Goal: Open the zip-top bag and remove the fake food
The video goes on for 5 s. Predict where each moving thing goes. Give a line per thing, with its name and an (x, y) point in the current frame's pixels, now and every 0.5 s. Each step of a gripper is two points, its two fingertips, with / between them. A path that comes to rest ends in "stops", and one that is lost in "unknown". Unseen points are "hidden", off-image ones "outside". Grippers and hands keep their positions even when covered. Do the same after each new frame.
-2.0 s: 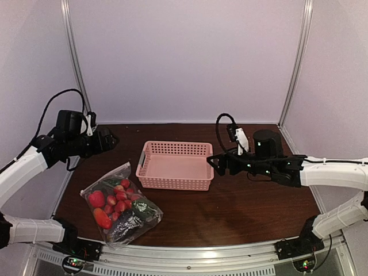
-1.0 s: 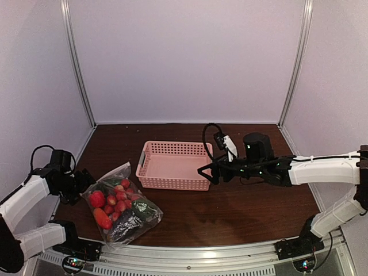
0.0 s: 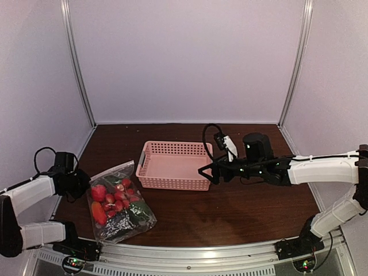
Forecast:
clear zip-top bag of fake food: (119, 205) (100, 188) (105, 175) (115, 164) (145, 162) (174, 171) (179, 170) (180, 173) (181, 176) (181, 177) (184, 179)
green fake cucumber: (110, 181) (101, 165) (112, 156) (127, 149) (162, 155) (195, 169) (197, 169) (196, 172) (195, 175) (197, 177) (198, 180)
red fake apple: (98, 193) (91, 173) (98, 168) (107, 165) (135, 168) (166, 178) (170, 177) (171, 181) (171, 185) stops
robot's left gripper: (88, 184)/(88, 184) (77, 153)/(77, 153) (81, 133)/(81, 133) (97, 122)/(97, 122) (144, 128)/(144, 128) (177, 135)/(177, 135) (180, 135)/(180, 135) (157, 117)/(169, 134) (172, 129)/(178, 148) (179, 141)/(179, 141) (182, 144)/(182, 144)
robot's right gripper: (199, 171)/(214, 162) (201, 167)/(216, 159) (203, 162)/(217, 153) (203, 150)/(216, 140) (202, 139)/(213, 128) (193, 147)/(199, 138) (191, 147)/(192, 146) (194, 149)/(194, 149) (192, 156)/(192, 156) (194, 158)/(194, 157) (192, 144)/(195, 132)

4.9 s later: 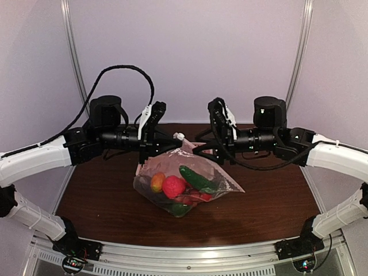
clear zip-top bag of fake food: (183, 179) (184, 179) (184, 179) (182, 178) (180, 177) (175, 173) (172, 171) (170, 169) (173, 174) stops
green fake cucumber: (198, 179) (199, 180) (200, 180) (196, 178) (193, 176) (187, 172) (183, 169) (181, 169) (184, 175) stops
red fake apple: (173, 186) (174, 187) (174, 187) (172, 186) (170, 186) (165, 183) (160, 179) (158, 178) (161, 182) stops
robot's left gripper: (181, 144)/(181, 144) (183, 144)/(183, 144) (184, 144)/(184, 144) (182, 143)/(182, 143) (174, 139)/(174, 139) (166, 134)/(166, 134) (161, 130)/(161, 130) (161, 130)/(161, 130) (166, 141)/(166, 141) stops
robot's right gripper: (193, 151)/(195, 139) (185, 135)/(189, 123) (180, 137)/(183, 130) (183, 135)/(183, 133) (189, 141)/(190, 140) (205, 157)/(205, 155) (221, 172)/(221, 170) (223, 180)/(225, 177) (216, 158)/(221, 147) (203, 163)/(206, 155) (198, 165)/(201, 159)

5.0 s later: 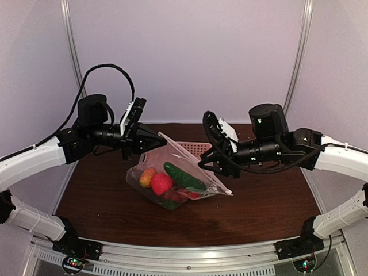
clear zip-top bag of fake food: (173, 175) (175, 174) (201, 175) (233, 159) (261, 146) (250, 157) (238, 166) (227, 176) (224, 180) stops
pink plastic basket: (175, 166) (175, 166) (175, 166) (176, 166) (177, 166) (173, 166) (154, 168) (138, 168) (135, 168) stops
green fake cucumber: (185, 177) (186, 175) (204, 174) (232, 157) (257, 144) (241, 152) (220, 161) (206, 171) (204, 175) stops
red fake apple: (161, 183) (163, 182) (183, 182) (223, 174) (257, 167) (246, 172) (232, 171) (223, 175) (221, 178) stops
robot's left gripper: (167, 142)/(167, 142) (171, 140)/(171, 140) (190, 132)/(190, 133) (185, 118)/(189, 122) (171, 130)/(180, 130) (161, 155)/(175, 154) (136, 157)/(151, 153) (112, 156)/(127, 150) (153, 147)/(163, 146) (195, 163)/(198, 163) (200, 172)/(204, 171)
robot's right gripper: (199, 165)/(201, 159) (194, 163)/(194, 163) (210, 145)/(210, 145) (254, 121)/(254, 121) (274, 119)/(274, 119) (257, 126)/(257, 126) (228, 135)/(228, 135) (204, 152)/(204, 152) (202, 161)/(202, 161) (208, 162)/(208, 162) (211, 161)/(211, 161)

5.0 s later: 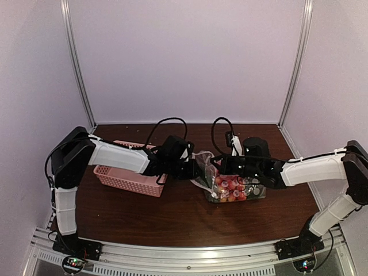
green fake cucumber: (205, 175) (204, 177) (205, 178) (207, 179) (206, 179) (206, 176) (196, 154) (162, 139) (143, 152) (152, 164) (157, 172)
robot's left gripper: (198, 173)/(202, 173) (188, 175)/(195, 174) (197, 170)/(205, 169) (203, 175)/(212, 173) (200, 172)/(207, 171) (203, 165)/(208, 165) (192, 140)/(197, 142) (155, 124)/(161, 125) (141, 139)/(147, 140) (154, 155)/(160, 157) (156, 158)/(164, 160)
robot's right gripper: (212, 161)/(212, 161) (212, 161)/(212, 161) (211, 161)/(211, 161) (212, 163)/(212, 163) (216, 165)/(216, 165) (218, 164)/(218, 164) (220, 164)/(220, 164) stops

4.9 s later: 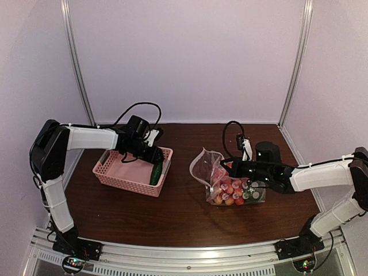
red fake apple: (221, 177) (221, 177) (222, 176) (224, 176) (225, 176) (226, 176) (226, 175) (227, 173) (227, 172) (229, 171) (230, 170)
robot's left gripper: (157, 158)/(163, 160) (152, 150)/(163, 153) (184, 149)/(191, 152) (211, 165)/(216, 167) (214, 171)/(223, 174) (215, 177)/(224, 180) (217, 180)/(221, 181) (213, 177)/(217, 179) (211, 172)/(216, 175) (212, 165)/(221, 169) (212, 168)/(222, 171)
robot's right gripper: (222, 163)/(222, 163) (221, 164)/(221, 164) (221, 159)/(221, 159) (222, 157)/(222, 157) (222, 157)/(222, 157) (223, 162)/(223, 162) (224, 164)/(225, 164) (242, 154)/(252, 156) (256, 162)/(266, 166) (253, 167)/(262, 171) (253, 167)/(254, 167)

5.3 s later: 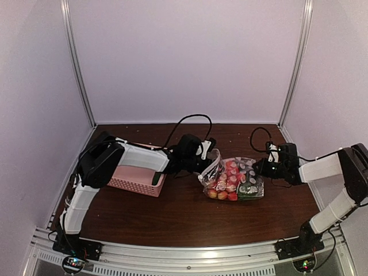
clear zip-top bag of fake food: (230, 177) (229, 177) (226, 180) (226, 179) (226, 179) (224, 180) stops
red fake apple: (229, 169) (223, 169) (212, 170) (197, 157) (188, 148) (161, 149) (143, 164) (143, 169) (143, 169) (145, 171) (145, 171)
robot's left gripper: (211, 166)/(224, 170) (213, 166)/(225, 169) (207, 166)/(217, 169) (199, 156)/(209, 158) (187, 139)/(197, 141) (142, 145)/(153, 146) (139, 161)/(150, 161) (137, 161)/(152, 162) (159, 146)/(168, 149) (182, 159)/(187, 162) (199, 169)/(203, 171)

